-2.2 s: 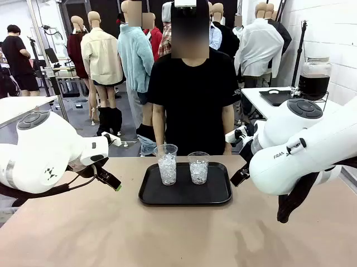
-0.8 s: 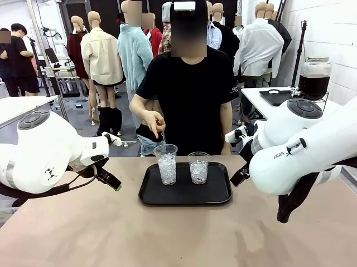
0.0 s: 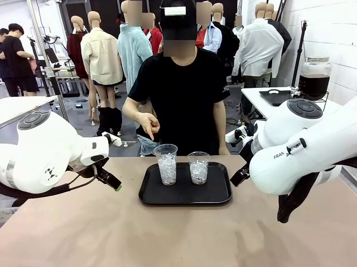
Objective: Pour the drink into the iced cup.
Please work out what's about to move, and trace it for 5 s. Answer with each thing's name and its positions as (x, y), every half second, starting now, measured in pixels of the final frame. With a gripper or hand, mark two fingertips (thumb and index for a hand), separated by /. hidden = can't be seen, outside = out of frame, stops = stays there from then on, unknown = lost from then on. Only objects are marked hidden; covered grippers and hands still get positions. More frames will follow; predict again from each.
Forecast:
hand on the left: (158, 127)/(153, 140) (161, 126)/(156, 139) (161, 125)/(156, 138) (163, 125)/(158, 138) (166, 125)/(160, 139) (167, 125)/(161, 139) (166, 124)/(161, 138) (167, 123)/(162, 137) (168, 122)/(162, 137) stops
hand on the right: (220, 154)/(224, 160) (224, 154)/(228, 160) (223, 154)/(226, 160) (226, 154)/(229, 160) stops
robot's left gripper: (120, 189)/(103, 179) (120, 189)/(103, 179) (121, 189)/(105, 178) (132, 173)/(121, 160) (138, 179)/(136, 166) (138, 181)/(137, 169) (145, 176)/(145, 166) (152, 175)/(154, 165) (159, 175)/(160, 163) (162, 174)/(163, 162) (165, 174)/(167, 163)

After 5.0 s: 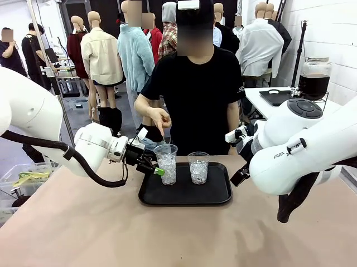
tall clear plastic cup with ice: (167, 165) (167, 165) (167, 165) (166, 165) (166, 165) (164, 165) (157, 165) (157, 158) (160, 137) (162, 123) (162, 121)
hand on the left: (170, 121)/(163, 136) (170, 122)/(164, 136) (171, 122)/(164, 136) (170, 123)/(166, 135) (169, 124)/(168, 134) (168, 129)/(168, 137) (166, 150)/(162, 156) (166, 150)/(161, 157) (168, 142)/(160, 151) (172, 133)/(161, 143) (175, 128)/(163, 138)
robot's left gripper: (165, 174)/(167, 163) (168, 175)/(170, 164) (170, 175)/(172, 165) (171, 175)/(173, 166) (172, 173)/(173, 167) (167, 172)/(168, 167) (159, 173)/(161, 167) (160, 172)/(161, 166) (165, 144)/(164, 138) (167, 130)/(166, 125) (168, 129)/(167, 124)

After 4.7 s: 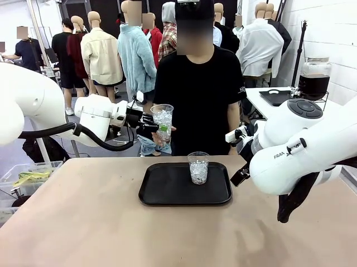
tall clear plastic cup with ice: (162, 122) (162, 121) (162, 120) (161, 119) (167, 116) (161, 111) (158, 112) (156, 113) stops
hand on the left: (176, 129)/(162, 140) (174, 127)/(163, 136) (173, 126)/(163, 135) (173, 124)/(164, 135) (177, 122)/(168, 131) (171, 116)/(160, 121) (168, 118)/(157, 123) (166, 119)/(155, 125) stops
hand on the right: (229, 154)/(231, 160) (230, 154)/(232, 160) (230, 154)/(233, 160) (229, 154)/(232, 160) (228, 154)/(231, 160) (225, 154)/(228, 160) (223, 154)/(226, 160) (222, 154)/(225, 160) (221, 154)/(224, 160) stops
robot's left gripper: (168, 130)/(166, 125) (168, 128)/(167, 123) (167, 128)/(166, 123) (168, 128)/(166, 122) (162, 126)/(156, 118) (152, 137)/(139, 128) (126, 195)/(116, 179) (95, 199)/(87, 182) (96, 197)/(88, 180) (81, 172)/(68, 158) (67, 177)/(54, 164)

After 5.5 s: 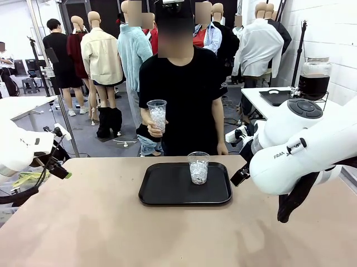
tall clear plastic cup with ice: (157, 116) (170, 113) (191, 107) (218, 101) (244, 95) (269, 96) (271, 100) (274, 103) (278, 105) (281, 107) (284, 106)
hand on the left: (167, 122)/(156, 123) (180, 119)/(170, 122) (199, 112)/(192, 113) (224, 106)/(220, 105) (249, 99)/(249, 98) (271, 98)/(276, 98) (273, 101)/(278, 102) (275, 103)/(280, 105) (282, 100)/(287, 102) (289, 94)/(294, 96) (294, 87)/(297, 90)
hand on the right: (219, 152)/(222, 157) (221, 152)/(225, 155) (225, 147)/(229, 150) (226, 140)/(229, 145) outside outside (264, 101)/(267, 104) (269, 100)/(274, 100) (274, 101)/(280, 99) (277, 102)/(284, 100) (280, 102)/(287, 100)
robot's left gripper: (70, 176)/(58, 163) (62, 168)/(48, 155) (50, 164)/(36, 153) (46, 164)/(32, 154) stops

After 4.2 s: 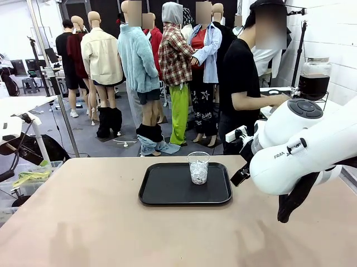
hand on the left: (286, 98)/(291, 100) (291, 91)/(295, 93) (296, 84)/(299, 87) stops

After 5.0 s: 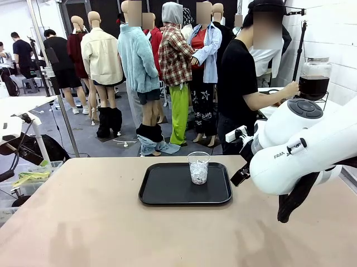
tall clear plastic cup with ice: (284, 106) (281, 104) (277, 100) (277, 94) (285, 93) stops
hand on the left: (296, 84)/(298, 87) (292, 84)/(297, 87) (287, 87)/(291, 91) (269, 108)/(270, 112) (247, 132)/(244, 138) (234, 141)/(230, 146) (213, 145)/(210, 149) (185, 147)/(182, 151) (188, 147)/(186, 152) (179, 151)/(177, 156) (169, 155)/(166, 160)
hand on the right: (281, 102)/(287, 100) (279, 99)/(285, 97) (277, 96)/(283, 94) (278, 92)/(282, 90) (286, 92)/(288, 89) (277, 92)/(279, 89) (263, 109)/(266, 109) (249, 136)/(253, 141) (248, 142)/(251, 148) (243, 147)/(246, 153) (237, 151)/(241, 157)

